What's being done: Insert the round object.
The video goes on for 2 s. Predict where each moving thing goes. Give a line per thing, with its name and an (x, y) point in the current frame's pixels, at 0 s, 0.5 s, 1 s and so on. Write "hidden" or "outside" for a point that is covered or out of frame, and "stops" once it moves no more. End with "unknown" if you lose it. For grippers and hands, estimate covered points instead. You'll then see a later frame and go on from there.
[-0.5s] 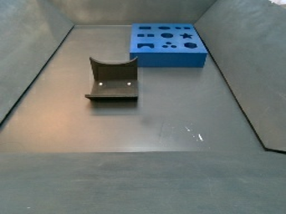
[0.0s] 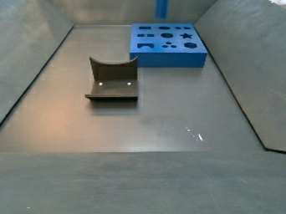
blue round peg: (161, 8) (165, 13) (169, 17) (170, 19) (170, 19)

